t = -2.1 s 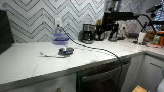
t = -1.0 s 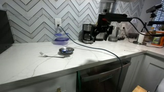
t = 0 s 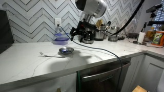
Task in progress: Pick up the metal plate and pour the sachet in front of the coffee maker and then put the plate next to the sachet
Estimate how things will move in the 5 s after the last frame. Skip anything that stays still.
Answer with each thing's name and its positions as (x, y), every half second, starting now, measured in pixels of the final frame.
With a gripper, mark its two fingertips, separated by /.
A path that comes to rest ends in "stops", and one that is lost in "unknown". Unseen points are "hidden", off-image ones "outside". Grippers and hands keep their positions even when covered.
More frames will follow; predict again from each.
metal plate: (66, 51) (66, 51) (66, 51) (66, 51) (66, 51) (66, 51) (66, 51) (65, 51) (64, 51) (64, 51) (63, 50)
gripper: (80, 42)/(72, 40) (76, 45)/(68, 43) (76, 46)/(68, 44) (75, 47)/(68, 45) (76, 49)/(69, 47) (73, 50)/(70, 49) (72, 51)/(71, 50) (72, 51)/(70, 51) (70, 51)/(69, 50) (70, 51)/(69, 51) (69, 51)/(68, 51)

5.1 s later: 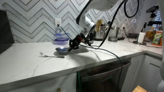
metal plate: (63, 50) (64, 48) (68, 43) (79, 39) (88, 38) (91, 39) (93, 40) (97, 42) (102, 40) (106, 38) (109, 39)
blue sachet: (64, 50) (64, 48) (69, 43) (80, 39) (88, 39) (92, 40) (94, 41) (98, 42) (102, 41) (101, 42) (100, 43)
gripper: (69, 51)/(68, 51) (69, 51)/(69, 51) (73, 44)/(73, 43) (85, 39)/(85, 39) (93, 39)/(93, 39) (97, 40)/(97, 40) (98, 41)/(98, 41) (102, 43)/(102, 43) (108, 41)/(108, 41) (111, 37)/(111, 37) (114, 37)/(114, 37)

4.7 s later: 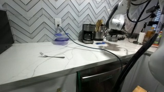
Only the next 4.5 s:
metal plate: (108, 38) (110, 40) (110, 41) (107, 41) (104, 42) (103, 43) (102, 44) (101, 45) stops
gripper: (112, 37)/(112, 37) (115, 38)/(115, 38) (115, 40)/(115, 40) (115, 41)/(115, 41) (110, 41)/(110, 41) (107, 43)/(107, 43) (106, 46)/(106, 46) (108, 46)/(105, 45) (110, 43)/(105, 41) (111, 37)/(104, 37)

